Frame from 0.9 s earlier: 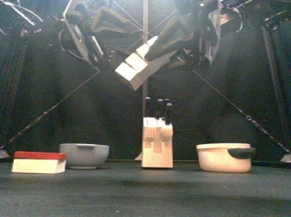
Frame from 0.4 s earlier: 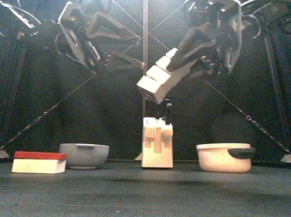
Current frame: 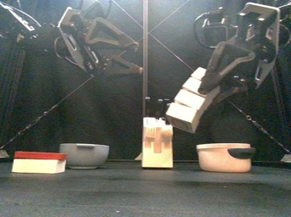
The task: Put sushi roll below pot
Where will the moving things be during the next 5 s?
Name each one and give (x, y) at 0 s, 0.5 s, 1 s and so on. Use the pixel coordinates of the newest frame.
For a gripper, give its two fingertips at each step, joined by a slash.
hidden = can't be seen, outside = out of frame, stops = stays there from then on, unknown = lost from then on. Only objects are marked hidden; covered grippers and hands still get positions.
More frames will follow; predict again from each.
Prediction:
white sliced sushi roll: (192, 100) (227, 97) (217, 99) (242, 122) (238, 116) (251, 142) (256, 137) (266, 160) (273, 165) (277, 168) (276, 168)
left gripper: (138, 46)/(142, 70) (138, 48)/(142, 72) (137, 52)/(141, 74) (137, 53)/(141, 76) (136, 56)/(140, 78) (137, 58)/(139, 79) (137, 59)/(140, 81) (137, 59)/(140, 81) (137, 60)/(139, 81) (136, 62)/(139, 82) (135, 63)/(138, 84)
right gripper: (201, 92)/(211, 101) (235, 74)/(244, 103) (218, 77)/(236, 102) (243, 100)/(261, 124) (235, 108)/(253, 114) (244, 138)/(258, 139) (249, 136)/(261, 135) (239, 143)/(272, 140) (247, 157)/(274, 152) (254, 168)/(273, 162) (256, 171)/(269, 165)

